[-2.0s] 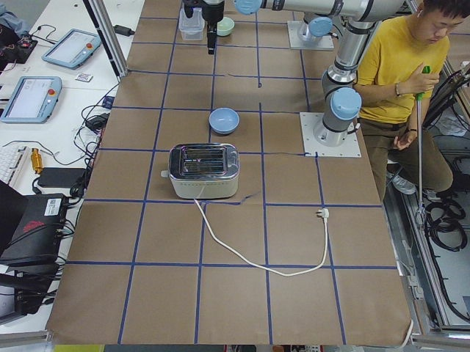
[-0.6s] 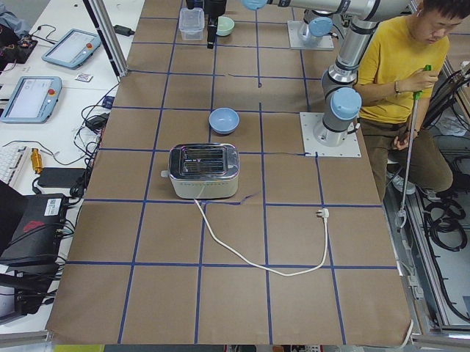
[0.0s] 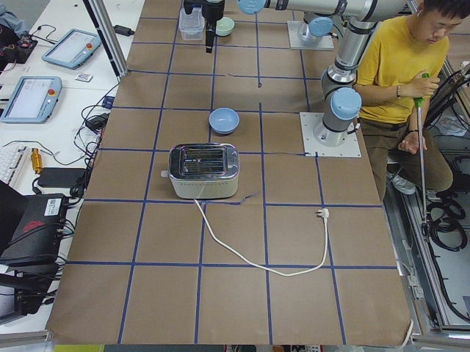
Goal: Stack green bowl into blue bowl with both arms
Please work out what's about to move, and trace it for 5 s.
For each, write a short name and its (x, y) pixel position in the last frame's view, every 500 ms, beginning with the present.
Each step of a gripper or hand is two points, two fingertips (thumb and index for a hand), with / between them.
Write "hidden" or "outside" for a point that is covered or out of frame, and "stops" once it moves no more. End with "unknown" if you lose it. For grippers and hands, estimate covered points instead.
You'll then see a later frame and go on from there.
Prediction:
blue bowl: (224, 121) (224, 121) (224, 121) (224, 121) (224, 121) (224, 121) (223, 117) (216, 96) (210, 75) (214, 66) (215, 67)
green-handled reacher stick: (421, 147) (417, 150) (415, 153) stops
left gripper: (209, 53)/(209, 49) (209, 54)/(209, 51) (211, 63)/(211, 59) (215, 89)/(215, 84) (219, 115)/(219, 110) (221, 135)/(221, 128) (221, 135)/(221, 127) (215, 112)/(215, 106) (209, 88)/(209, 85) (211, 77)/(211, 74) (208, 76)/(209, 72)
right gripper: outside outside outside outside outside (221, 18)/(221, 14) (224, 24)/(224, 20) (226, 27)/(225, 23) (228, 30)/(227, 26) (226, 28)/(225, 25) (221, 26)/(220, 23)
hand on the left: (425, 71)/(438, 80) (424, 77)/(437, 86) (422, 81)/(436, 90) (423, 83)/(436, 89) (423, 84)/(436, 88) (423, 83)/(436, 86) (422, 80)/(436, 83) stops

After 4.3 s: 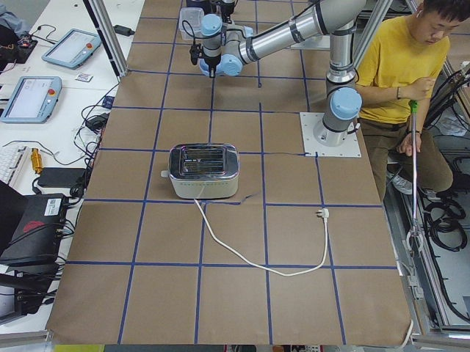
green bowl: (222, 26) hidden hidden hidden hidden (209, 37) (215, 51) (218, 58) (218, 62) (217, 66) (217, 66)
left gripper: (212, 78)/(212, 75) (209, 76)/(210, 73) (206, 75)/(207, 71) (204, 72)/(205, 68) (209, 64)/(210, 59) (214, 56)/(214, 51) (215, 59)/(215, 54) stops
right gripper: (228, 29)/(226, 26) (223, 27)/(221, 24) (218, 25)/(217, 22) (213, 23)/(212, 21) (207, 26)/(205, 25) (202, 31)/(200, 29) (207, 44)/(206, 43) (211, 49)/(209, 47) (210, 46)/(208, 44) (209, 44)/(207, 40) (211, 41)/(209, 37)
hand on the left: (423, 78)/(436, 81) (423, 78)/(435, 80) (424, 77)/(435, 79) (424, 77)/(435, 79) (424, 81)/(436, 87) (425, 78)/(434, 86) (428, 35)/(426, 43) (428, 33)/(429, 42) (425, 29)/(428, 38) (421, 26)/(427, 35) (419, 49)/(427, 55)

